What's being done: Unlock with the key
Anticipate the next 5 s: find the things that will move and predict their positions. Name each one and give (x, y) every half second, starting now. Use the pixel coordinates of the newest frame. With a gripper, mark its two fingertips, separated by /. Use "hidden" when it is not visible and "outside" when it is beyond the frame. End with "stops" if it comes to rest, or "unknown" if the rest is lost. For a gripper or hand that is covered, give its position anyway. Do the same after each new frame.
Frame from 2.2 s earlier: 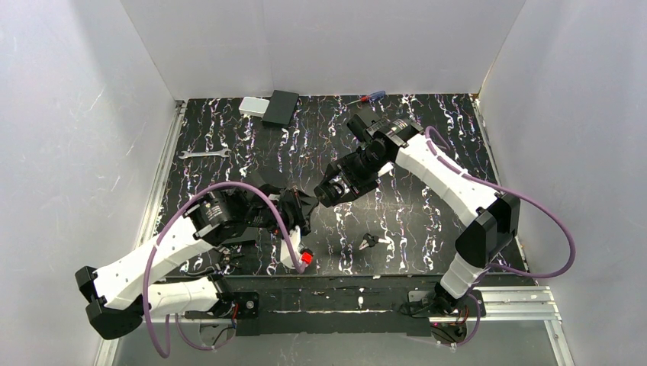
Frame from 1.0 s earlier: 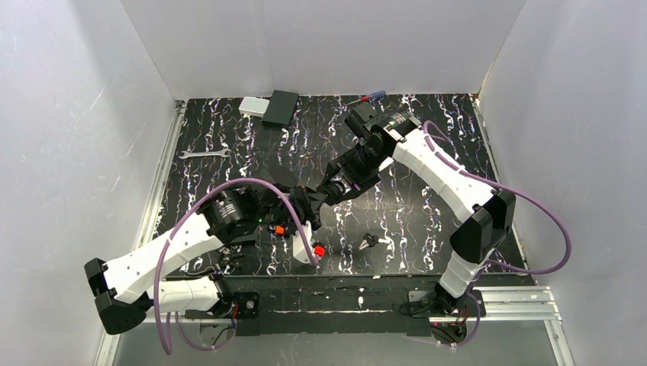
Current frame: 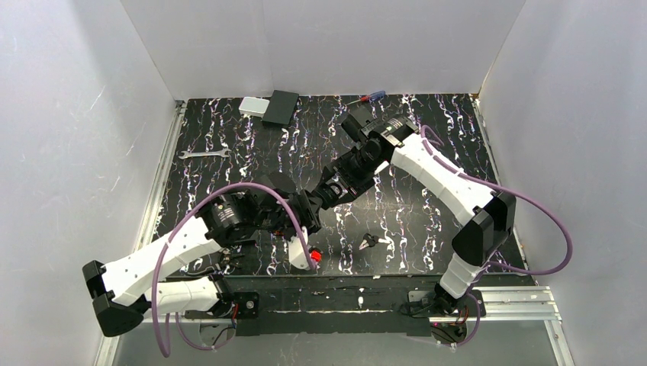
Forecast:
black padlock: (326, 194) (336, 179) (346, 162) (346, 154) (346, 149) (345, 147) (344, 144) (346, 140) (348, 141) stops
black-headed key: (315, 202) (329, 187) (340, 172) (339, 164) (339, 162) (338, 161) (337, 159) (337, 157) hidden hidden hidden
robot's left gripper: (323, 203)/(317, 209) (316, 189)/(312, 208) (304, 150)/(328, 165) (319, 150)/(336, 149) (334, 146)/(348, 146) (345, 145)/(353, 145) (349, 144)/(354, 144) (346, 142)/(351, 143) (347, 144)/(352, 146) stops
robot's right gripper: (319, 187)/(333, 205) (340, 170)/(352, 187) (344, 155)/(358, 170) (343, 139)/(356, 156) (340, 134)/(352, 149) (337, 135)/(350, 149) (337, 127)/(354, 145) (344, 107)/(361, 124) (347, 119)/(358, 130) (344, 126)/(356, 136) (345, 126)/(356, 135)

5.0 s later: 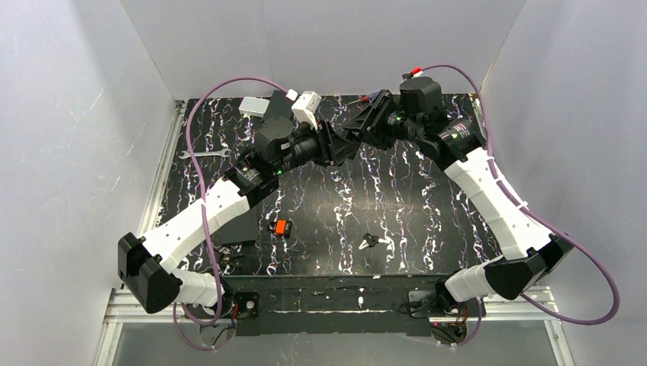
black padlock: (349, 146) (349, 148) (349, 151) (349, 152) (347, 154) (341, 136) (332, 119) (329, 118) stops
black-headed key: hidden hidden hidden (342, 173) (340, 174) (339, 159) (334, 145) stops
robot's left gripper: (351, 144)/(357, 146) (351, 144)/(358, 147) (350, 143)/(359, 147) (349, 150)/(357, 154) (355, 153)/(359, 155) (350, 156)/(354, 157) (340, 127)/(344, 126) (329, 117)/(332, 116) (329, 119)/(331, 118) stops
robot's right gripper: (345, 126)/(356, 136) (345, 126)/(355, 136) (342, 133)/(353, 142) (344, 138)/(356, 144) (343, 138)/(355, 145) (355, 119)/(380, 129) (362, 130)/(383, 135) (337, 142)/(347, 144) (331, 142)/(337, 143) (328, 142)/(332, 143) (327, 144)/(330, 145)

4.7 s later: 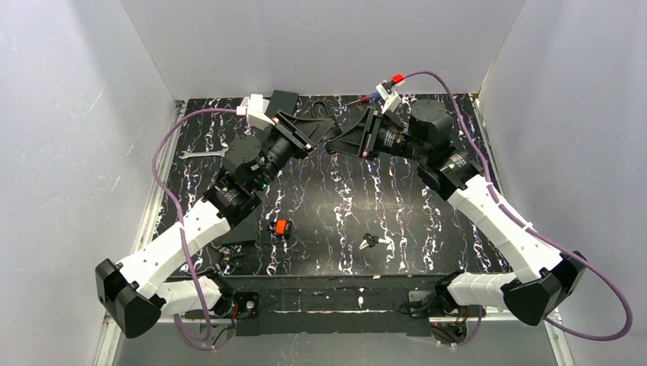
black padlock: (327, 122) (327, 122) (324, 125) (322, 134) (320, 136) (319, 137) (319, 138) (319, 140) (318, 142) (315, 144) (310, 143)
black-headed key: (331, 147) (331, 147) (330, 150) hidden hidden hidden hidden hidden hidden (320, 167) (319, 168)
robot's left gripper: (328, 123)/(331, 121) (329, 123)/(331, 121) (327, 127)/(330, 125) (326, 134)/(330, 132) (324, 136)/(328, 133) (326, 137)/(329, 133) (327, 137)/(331, 134) (326, 140)/(329, 137) (323, 144)/(326, 141) (318, 146)/(321, 144) (317, 146)/(319, 144)
robot's right gripper: (327, 144)/(330, 145) (329, 144)/(331, 145) (328, 144)/(346, 146) (315, 160)/(339, 154) (324, 160)/(347, 154) (322, 158)/(341, 153) (323, 157)/(337, 153) (323, 159)/(333, 156) (319, 162)/(329, 159) (316, 165)/(324, 162) (314, 165)/(320, 163)

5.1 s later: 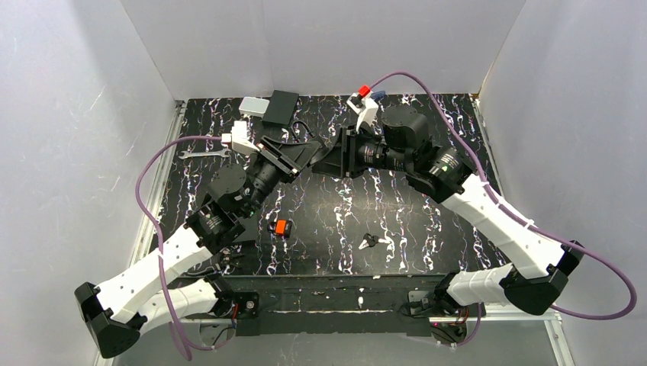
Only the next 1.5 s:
robot's right gripper: (314, 165)/(320, 164) (313, 162)/(323, 159) (325, 148)/(331, 145) (327, 149)/(326, 147)

